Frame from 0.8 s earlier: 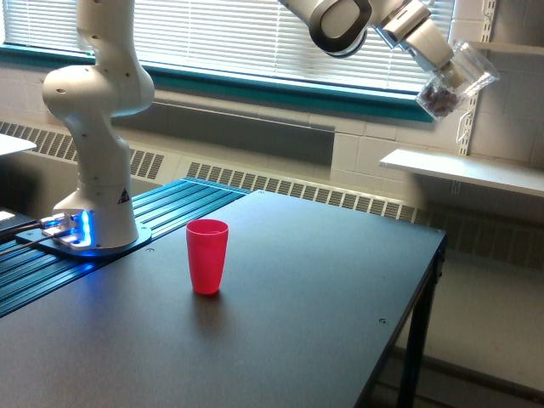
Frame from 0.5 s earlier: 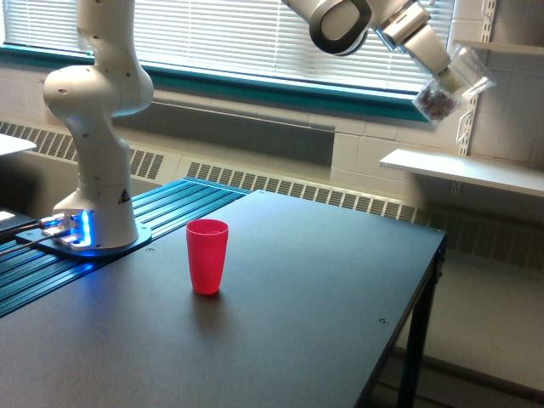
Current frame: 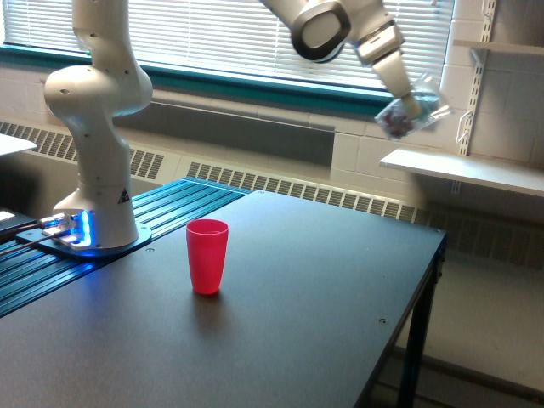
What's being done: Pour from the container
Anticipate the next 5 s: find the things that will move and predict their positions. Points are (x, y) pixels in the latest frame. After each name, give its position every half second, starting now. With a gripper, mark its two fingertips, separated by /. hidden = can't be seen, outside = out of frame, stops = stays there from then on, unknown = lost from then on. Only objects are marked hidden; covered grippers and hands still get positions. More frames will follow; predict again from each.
clear plastic cup: (413, 108) (380, 106) (352, 107) (327, 118) (319, 126) (310, 133) (295, 133) (280, 133) (260, 139) (237, 150) (219, 160)
red wrapped candies: (396, 122) (362, 122) (333, 122) (311, 131) (306, 137) (299, 141) (285, 140) (272, 139) (253, 145) (231, 155) (214, 163)
gripper: (417, 107)/(417, 106) (380, 107)/(381, 106) (352, 109)/(353, 108) (327, 120)/(329, 120) (309, 133)/(311, 133) (311, 133)/(313, 132) (299, 134)/(302, 133) (284, 126)/(287, 126) (252, 145)/(256, 146) (231, 154)/(235, 154) (215, 157)/(219, 157)

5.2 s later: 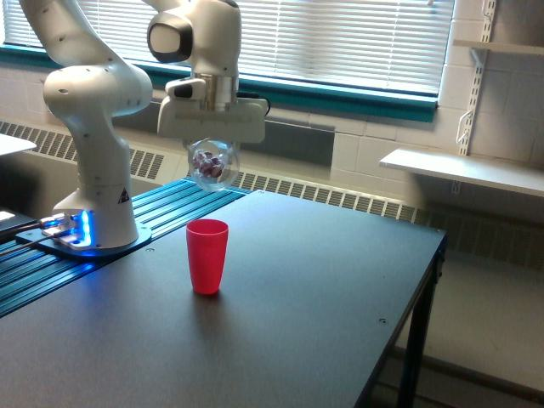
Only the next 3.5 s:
clear plastic cup: (213, 164) (205, 175) (198, 174) (198, 173) (200, 173) (205, 172) (211, 171) (217, 169)
red wrapped candies: (208, 165) (201, 172) (194, 175) (194, 184) (201, 202) hidden hidden hidden
gripper: (210, 161)/(214, 161) (202, 169)/(206, 169) (193, 168)/(197, 168) (191, 166)/(196, 165) (191, 166)/(195, 165) (196, 167)/(200, 166) (198, 165)/(202, 165) (210, 164)/(214, 164)

